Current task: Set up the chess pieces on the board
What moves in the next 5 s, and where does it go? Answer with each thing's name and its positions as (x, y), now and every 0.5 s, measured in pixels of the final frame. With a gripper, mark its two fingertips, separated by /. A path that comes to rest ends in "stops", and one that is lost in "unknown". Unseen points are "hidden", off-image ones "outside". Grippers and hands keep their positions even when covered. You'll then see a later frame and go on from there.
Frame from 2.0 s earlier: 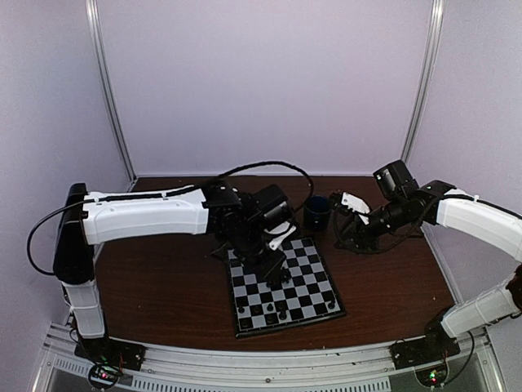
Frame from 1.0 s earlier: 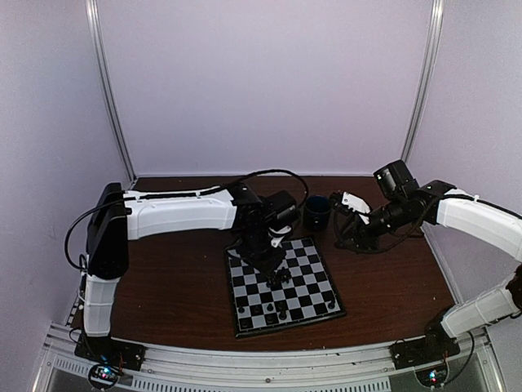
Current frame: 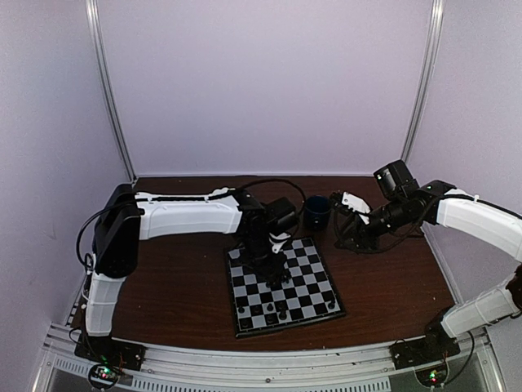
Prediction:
black chess piece: hidden hidden (259, 285) (257, 311) (258, 316) stops
tall black chess piece: hidden hidden (261, 278) hidden hidden hidden hidden (248, 287) (248, 287) (248, 287) (249, 277)
left gripper: (263, 278)/(271, 276) (261, 278)/(268, 275) (255, 286)/(261, 282) (254, 312)/(260, 310) (254, 316)/(261, 314) (253, 316)/(262, 314) (252, 315)/(263, 312) (235, 275)/(246, 271) (240, 284)/(250, 280) (244, 291)/(252, 288) (246, 278)/(252, 276)

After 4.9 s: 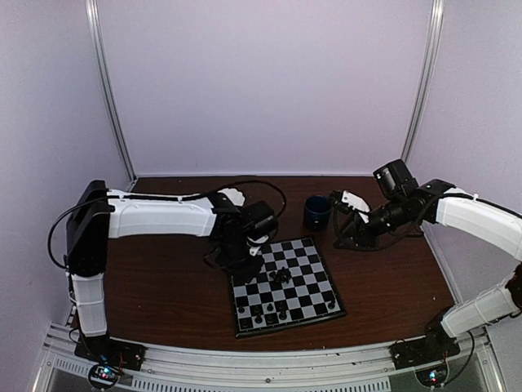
tall black chess piece: (246, 279) (266, 258) (279, 257) (279, 253) (279, 252) (278, 252) (275, 280) hidden hidden (294, 308) (297, 309)
left gripper: (243, 281)/(250, 278) (265, 262)/(268, 257) (278, 265)/(281, 260) (280, 261)/(283, 257) (280, 261)/(283, 257) (279, 261)/(282, 256) (274, 282)/(278, 277) (271, 315)/(277, 312) (275, 317)/(281, 314) (286, 309)/(292, 306) (292, 310)/(298, 306)
right gripper: (334, 244)/(338, 247) (304, 228)/(307, 231) (287, 236)/(290, 239) (281, 239)/(283, 242) (279, 243)/(282, 246) (280, 244)/(283, 248) (303, 237)/(307, 240) (340, 221)/(343, 224) (344, 216)/(347, 219) stops

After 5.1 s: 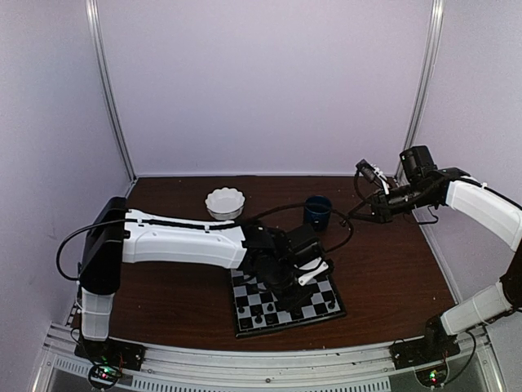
left gripper: (293, 310)/(299, 307) (266, 290)/(273, 282) (239, 270)/(248, 257) (221, 258)/(231, 242) (220, 258)/(231, 241) (221, 261)/(232, 243) (221, 262)/(233, 244) (222, 264)/(234, 246) (222, 264)/(234, 246) (222, 264)/(234, 246) (232, 265)/(244, 251)
right gripper: (347, 214)/(351, 217) (329, 240)/(334, 243) (311, 265)/(316, 270) (295, 287)/(301, 292) (283, 304)/(289, 308) (281, 309)/(287, 313) (280, 310)/(286, 314) (281, 310)/(287, 314) (281, 310)/(287, 314) (281, 310)/(288, 314) (297, 289)/(305, 295)

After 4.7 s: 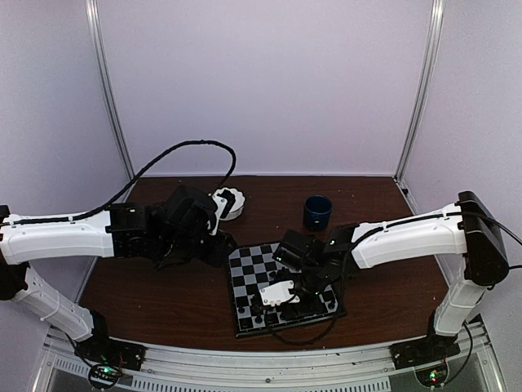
black pawn: (287, 274) (287, 274) (287, 274) (287, 274) (287, 274) (304, 267) (312, 276) (320, 286) (328, 295) stops
left gripper: (223, 265)/(235, 247) (241, 266)/(252, 254) (241, 265)/(250, 256) (230, 265)/(237, 254) (229, 266)/(236, 256) (229, 266)/(237, 256) (229, 266)/(237, 256) (230, 266)/(237, 256) (230, 266)/(237, 256) (228, 266)/(236, 256) (225, 266)/(233, 256)
right gripper: (281, 310)/(290, 315) (311, 271)/(318, 276) (308, 262)/(315, 267) (287, 271)/(293, 276) (285, 273)/(290, 276) (302, 264)/(307, 267) (310, 273)/(315, 276) (318, 282)/(323, 286) (326, 292)/(331, 295) (309, 275)/(316, 279) (286, 269)/(293, 273)

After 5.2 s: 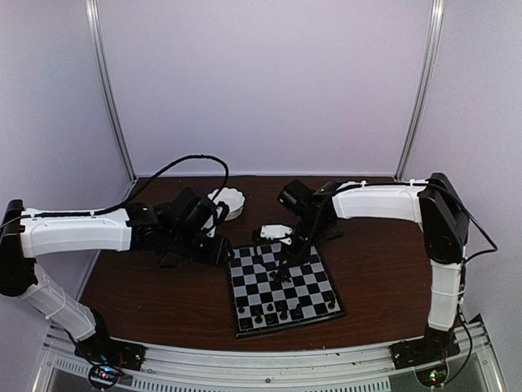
black pawn: (281, 273) (281, 273) (281, 273) (296, 274) (313, 280) (316, 295) stops
right gripper: (278, 270)/(285, 274) (278, 270)/(284, 274) (279, 270)/(284, 274) (293, 271)/(298, 274) (311, 276)/(315, 280) (313, 292)/(318, 294) (313, 293)/(318, 296) (313, 294)/(319, 297) (306, 287)/(313, 291) (293, 274)/(300, 279) (287, 276)/(294, 280)

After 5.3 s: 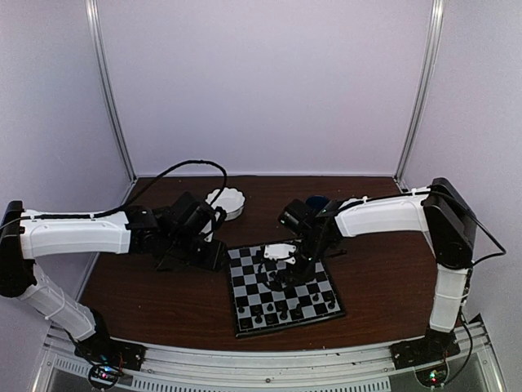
black chess piece: (285, 279) (293, 280) (292, 268) (295, 261) (299, 260) (308, 250) (320, 234) (314, 231) (307, 228) (309, 232) (321, 247)
left gripper: (221, 270)/(230, 260) (223, 272)/(232, 261) (256, 264)/(259, 253) (283, 262)/(283, 254) (295, 263)/(294, 256) (300, 258)/(298, 252) (306, 249)/(303, 243) (310, 231)/(306, 225) (307, 228)/(304, 221) (296, 229)/(297, 219) (269, 238)/(281, 219)
right gripper: (284, 278)/(291, 283) (292, 278)/(297, 281) (292, 266)/(296, 269) (295, 259)/(299, 262) (300, 258)/(304, 261) (309, 248)/(313, 251) (320, 232)/(323, 236) (314, 229)/(318, 232) (307, 225)/(311, 228) (310, 229)/(313, 233) (322, 244)/(325, 248)

